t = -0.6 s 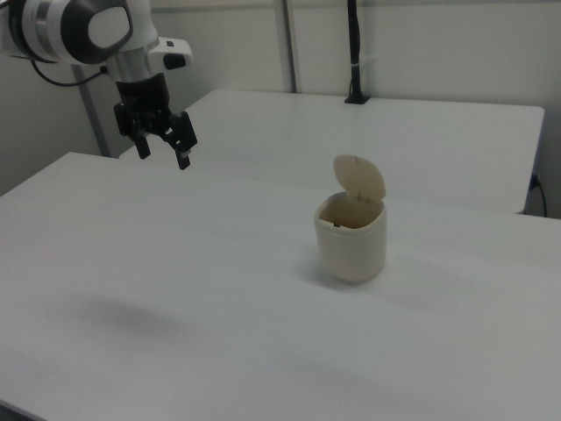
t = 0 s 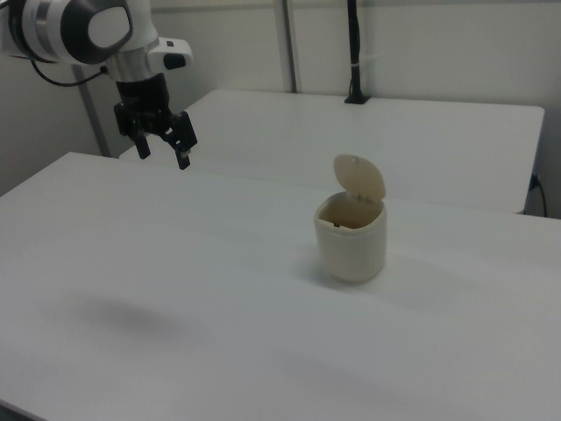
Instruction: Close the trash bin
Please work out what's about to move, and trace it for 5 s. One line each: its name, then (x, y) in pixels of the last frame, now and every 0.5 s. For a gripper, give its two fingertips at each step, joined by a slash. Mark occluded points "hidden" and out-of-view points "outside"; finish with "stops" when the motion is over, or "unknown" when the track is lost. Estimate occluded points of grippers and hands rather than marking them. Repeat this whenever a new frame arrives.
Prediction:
cream trash bin lid: (359, 178) (359, 178) (359, 178) (359, 178) (359, 178) (359, 178) (359, 179) (357, 183) (354, 193) (351, 203) (350, 207)
gripper: (185, 167)/(149, 158) (194, 168)/(158, 158) (248, 146)/(214, 137) (311, 124)/(296, 115) (352, 126)/(352, 126) (361, 144)/(361, 143) (362, 155)/(362, 155) (364, 166)/(364, 165) (360, 185)/(360, 184) (352, 202)/(352, 202) (344, 211)/(344, 211)

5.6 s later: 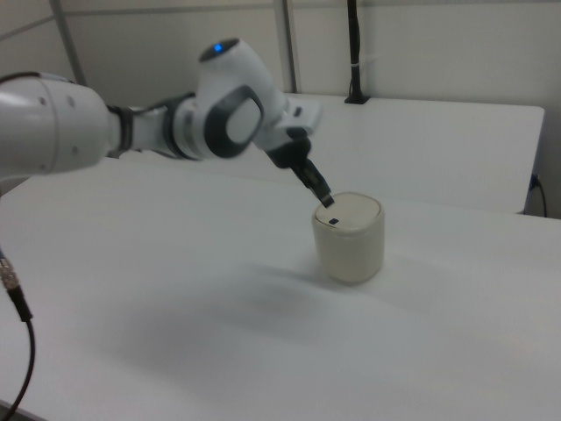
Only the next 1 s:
gripper: (333, 205)/(327, 198) (247, 173)/(229, 156) (173, 165)/(152, 150)

